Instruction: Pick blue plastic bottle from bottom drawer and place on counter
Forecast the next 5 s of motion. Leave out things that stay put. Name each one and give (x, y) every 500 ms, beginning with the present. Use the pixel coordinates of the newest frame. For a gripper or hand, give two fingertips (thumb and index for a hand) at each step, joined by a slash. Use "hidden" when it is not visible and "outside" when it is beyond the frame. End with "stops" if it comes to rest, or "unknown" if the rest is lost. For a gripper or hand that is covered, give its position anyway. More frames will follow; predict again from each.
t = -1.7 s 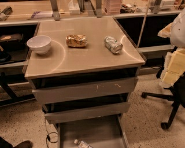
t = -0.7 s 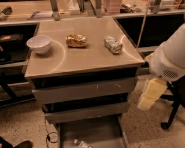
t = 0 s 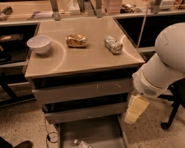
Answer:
robot gripper: (129, 122)/(128, 117) (118, 136)/(118, 131) (112, 144)/(112, 138) (109, 147)/(109, 142) outside outside outside outside outside outside outside

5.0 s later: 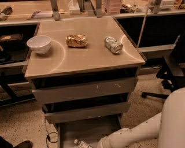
human hand: outside outside outside (0, 145)/(3, 139) (0, 144)/(6, 137) (0, 141)/(10, 135) (1, 141)/(13, 134) (3, 141)/(14, 135) (5, 142)/(14, 138) (4, 143)/(13, 140) (1, 147)/(6, 143)

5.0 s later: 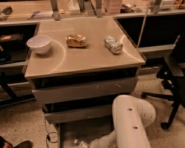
clear plastic bottle with blue label and white cap: (86, 147) (86, 147) (86, 147) (85, 147) (85, 147) (84, 144) (84, 142) (83, 140) (86, 139) (91, 138) (99, 137)
robot gripper: outside outside outside outside (82, 147)/(88, 144) (81, 147)/(87, 142) (80, 145)/(87, 139) (79, 144)/(87, 138) (82, 143)/(90, 137) (87, 142)/(95, 135) (94, 141)/(102, 134)

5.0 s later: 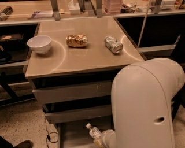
clear plastic bottle with blue label and white cap: (99, 137) (100, 136) (105, 135) (110, 133) (112, 132) (113, 131) (112, 130) (111, 125) (110, 117) (109, 110) (108, 102)
robot gripper: (94, 141)/(102, 134) (95, 140)/(103, 133) (99, 139)/(109, 131) (104, 138)/(114, 129) (105, 137)/(116, 128) (106, 136)/(117, 127) (105, 134)/(117, 125) (103, 130)/(115, 121) (103, 123)/(115, 112) (102, 115)/(114, 104) (102, 108)/(114, 96)

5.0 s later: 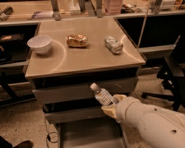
clear plastic bottle with blue label and white cap: (108, 102) (105, 86) (101, 73) (95, 63) (89, 52) (83, 47) (82, 48) (82, 50) stops
robot gripper: (102, 108)/(114, 96) (99, 92)/(112, 80) (95, 79)/(107, 67) (90, 69)/(101, 57) (85, 59)/(95, 47) (79, 53)/(88, 42) (78, 53)/(86, 43) (79, 55)/(86, 46) (79, 57)/(86, 48) (79, 57)/(86, 47) (79, 57)/(87, 46)

